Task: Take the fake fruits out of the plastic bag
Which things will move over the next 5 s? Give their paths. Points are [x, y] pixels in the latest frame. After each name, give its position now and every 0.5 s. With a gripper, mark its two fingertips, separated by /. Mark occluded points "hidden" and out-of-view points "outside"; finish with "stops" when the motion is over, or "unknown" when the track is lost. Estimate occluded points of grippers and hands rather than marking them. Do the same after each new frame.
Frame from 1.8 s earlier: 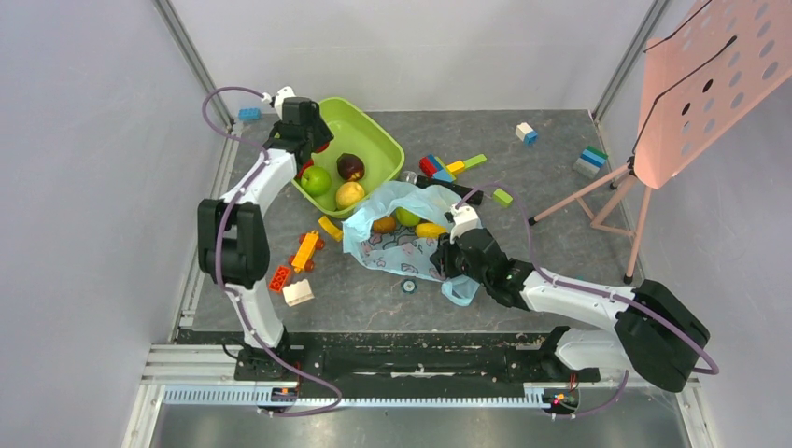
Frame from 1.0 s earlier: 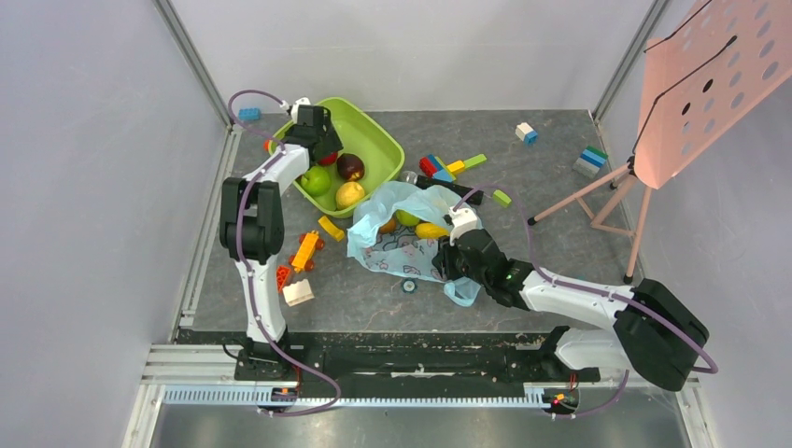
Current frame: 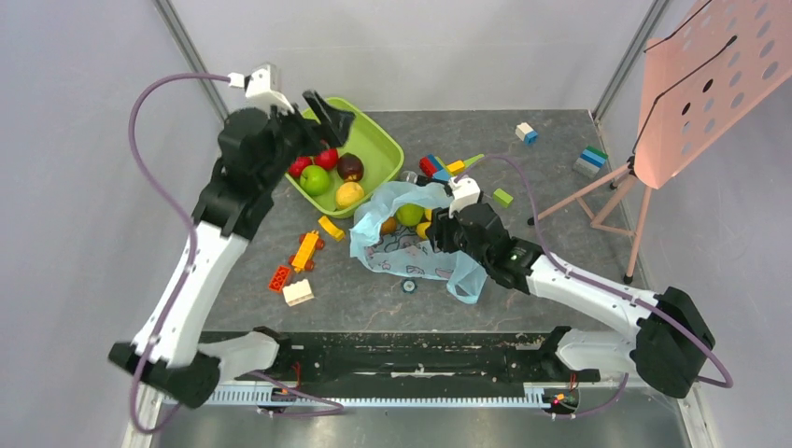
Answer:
light blue plastic bag: [416, 238] [419, 236] [421, 235] [419, 232] [419, 229] [422, 226] [421, 222] stops
robot's left gripper: [318, 121]/[352, 114] [393, 210]/[420, 231] [434, 250]/[461, 275] [406, 232]/[432, 246] [405, 224]/[432, 235] [396, 205]/[427, 213] [393, 195]/[425, 200] [387, 198]/[418, 203] [391, 207]/[416, 211] [405, 201]/[430, 205] [429, 214]/[447, 217]
robot's right gripper: [427, 230]/[443, 224] [434, 223]/[446, 219] [428, 225]/[439, 221] [435, 218]/[446, 214] [445, 227]/[456, 225] [445, 235]/[455, 233] [443, 242]/[452, 240] [440, 243]/[450, 241] [441, 245]/[451, 243] [443, 241]/[453, 238] [446, 234]/[458, 232]

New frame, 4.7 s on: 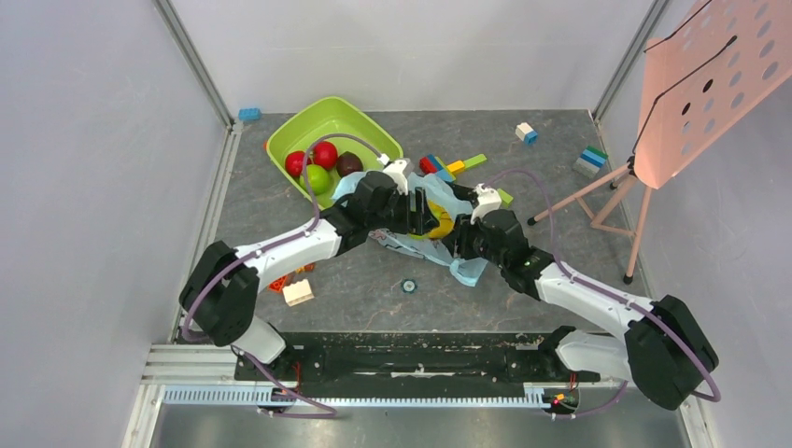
light blue plastic bag: [413, 223] [420, 222] [427, 221] [441, 220] [455, 221] [452, 223] [454, 226] [461, 229] stops
green pear: [421, 220] [424, 221] [426, 221] [418, 234] [402, 235] [382, 176] [350, 134] [351, 133] [353, 135] [356, 143] hidden
yellow pear: [438, 215] [450, 215] [462, 214] [470, 213] [472, 210] [472, 212] [473, 215] [476, 218] [476, 219] [476, 219] hidden
elongated yellow fruit: [436, 229] hidden hidden hidden hidden hidden [473, 231] stops
robot's left gripper: [415, 219]/[437, 223] [440, 203]/[455, 203] [457, 195]/[464, 189] [418, 224]/[436, 228] [399, 248]/[418, 256] [372, 151]/[396, 155] [341, 134]/[365, 127] [342, 133]/[364, 126] [347, 135]/[368, 129] [348, 141]/[370, 136] [347, 146]/[372, 141]
robot's right gripper: [443, 238]/[454, 236] [454, 231]/[466, 230] [456, 227]/[469, 225] [466, 220]/[481, 218] [466, 215]/[481, 212] [458, 231]/[473, 228] [456, 245]/[470, 241] [453, 251]/[468, 248] stops

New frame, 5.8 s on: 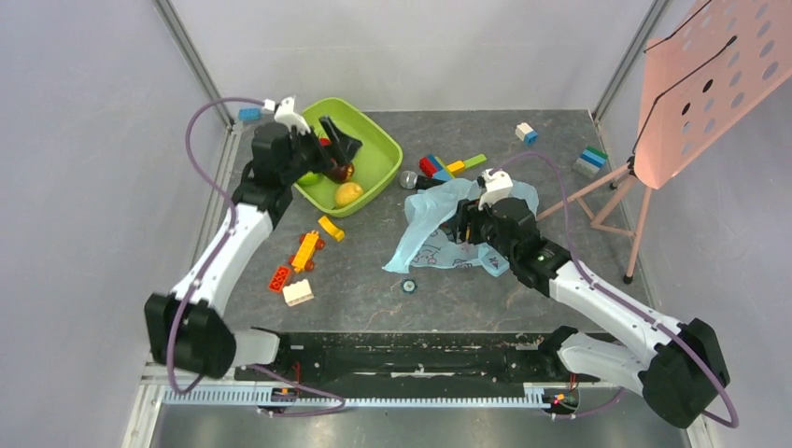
light blue plastic bag: [460, 225] [464, 223] [467, 220] [452, 224] [436, 229] [442, 227] [441, 226] [436, 222] [437, 222] [437, 227] [438, 234]
elongated yellow fruit: [469, 235] [466, 234] [463, 233] [453, 236] [442, 240] [445, 236] [443, 234] [443, 231] [443, 231] [443, 236] [444, 240]
brown kiwi: hidden hidden [442, 218] [426, 227] [410, 236] [414, 232] [415, 231] hidden hidden hidden [413, 235]
robot's left gripper: [333, 149]/[360, 142] [374, 211]/[397, 225] [388, 231]/[414, 249] [396, 238]/[397, 238] [378, 236]/[378, 236] [380, 248]/[385, 252] [380, 250]/[385, 253] [379, 252]/[384, 254] [376, 251]/[381, 253] [368, 246]/[385, 252] [347, 224]/[377, 241]
robot's right gripper: [449, 220]/[471, 214] [444, 211]/[467, 205] [443, 213]/[466, 207] [441, 214]/[464, 206] [440, 227]/[461, 216] [435, 225]/[464, 217] [427, 219]/[454, 214] [420, 215]/[443, 210] [425, 212]/[445, 208] [436, 206]/[456, 200] [429, 215]/[446, 208]

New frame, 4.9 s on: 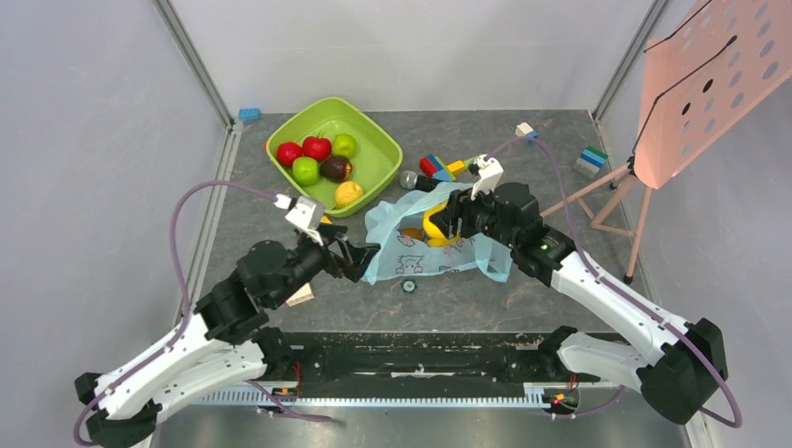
light blue plastic bag: [438, 233] [439, 245] [440, 256] [441, 261] [442, 264] [441, 262] [441, 259] [441, 261] [440, 264] [439, 270] [438, 273]
yellow pear: [437, 222] [423, 212] [410, 203] [406, 207] [406, 207] [392, 183] [360, 150] [357, 146] [366, 149] [367, 155] [366, 162]
brown kiwi: [412, 234] [423, 243] [435, 252] hidden hidden hidden hidden hidden hidden hidden hidden
robot's left gripper: [349, 227]/[379, 243] [365, 212]/[389, 246] [388, 205]/[411, 241] [393, 198]/[417, 233] [402, 196]/[424, 226] [396, 186]/[421, 211] [338, 152]/[367, 150] [350, 152]/[375, 147] [357, 162]/[381, 158] [359, 169]/[384, 165] [354, 155]/[382, 151]
robot's right gripper: [432, 216]/[449, 209] [417, 198]/[430, 189] [410, 197]/[418, 187] [407, 207]/[412, 197] [408, 206]/[412, 196] [414, 198]/[431, 182] [439, 190]/[470, 177] [440, 219]/[470, 204] [444, 234]/[473, 218] [446, 244]/[473, 221] [453, 242]/[482, 221]

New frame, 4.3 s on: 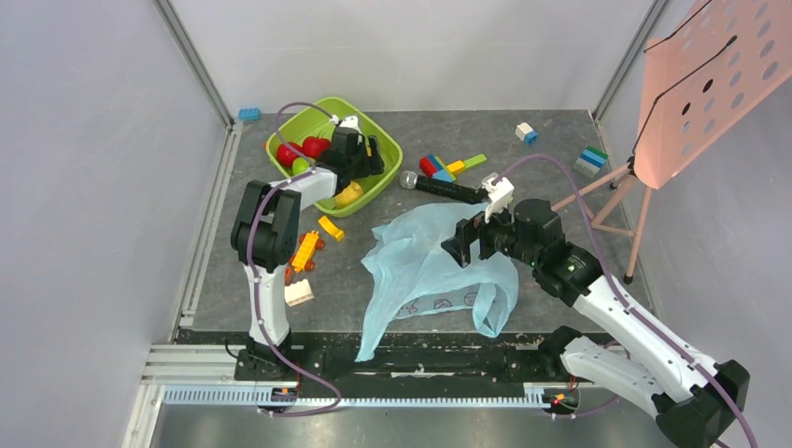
light blue plastic bag: [439, 269] [439, 272] [437, 274] [436, 272] [438, 269] [439, 266] [437, 255] [433, 245] [429, 238] [425, 238] [422, 247]
elongated yellow fruit: hidden hidden hidden hidden hidden hidden [468, 240] [461, 239] [450, 238] [442, 241] [439, 248]
robot's left gripper: [359, 168]/[383, 164] [356, 163]/[384, 158] [343, 141]/[374, 136] [340, 168]/[371, 166] [334, 187]/[365, 187] [328, 198]/[358, 203] [360, 233]/[382, 252] [420, 252]/[443, 283] [409, 220]/[436, 240] [393, 230]/[419, 246] [376, 249]/[403, 263]
robot's right gripper: [442, 243]/[470, 222] [453, 238]/[483, 218] [452, 274]/[469, 250] [441, 327]/[448, 310] [432, 353]/[436, 342] [436, 287]/[444, 282] [402, 249]/[409, 243] [406, 233]/[412, 229] [423, 225]/[430, 222] [440, 234]/[448, 231] [439, 277]/[445, 273]

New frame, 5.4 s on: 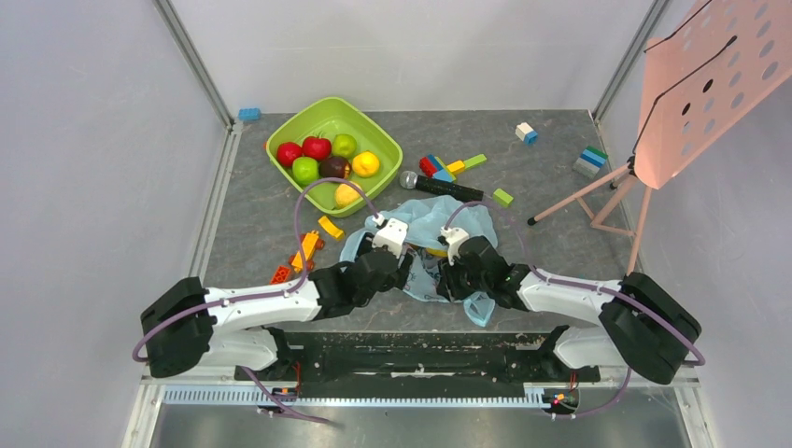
light blue plastic bag: [421, 252] [418, 248] [415, 243] [413, 239] [411, 238] [411, 238] [411, 237] [411, 233] [405, 233] [398, 246] [394, 254]
elongated yellow fruit: [438, 250] [436, 248] [434, 246] [429, 244] [427, 241] [424, 236] [421, 234] [413, 245] [412, 255] [409, 285] [407, 302]
brown kiwi: hidden hidden hidden hidden hidden hidden [405, 235] [405, 228] [408, 228] [399, 248] [394, 260]
robot's left gripper: [379, 248]/[407, 261] [394, 249]/[421, 262] [379, 268]/[406, 278] [376, 271]/[402, 280] [376, 272]/[402, 281] [376, 272]/[402, 281] [376, 272]/[402, 281] [372, 265]/[400, 274] [368, 258]/[396, 266] [372, 231]/[403, 240] [366, 219]/[398, 226]
robot's right gripper: [437, 291]/[443, 287] [433, 286]/[440, 282] [432, 262]/[446, 257] [418, 245]/[443, 228] [424, 247]/[440, 219] [429, 246]/[438, 224] [424, 241]/[432, 226] [413, 258]/[415, 241] [409, 268]/[405, 250] [406, 283]/[403, 266] [405, 314]/[402, 297]

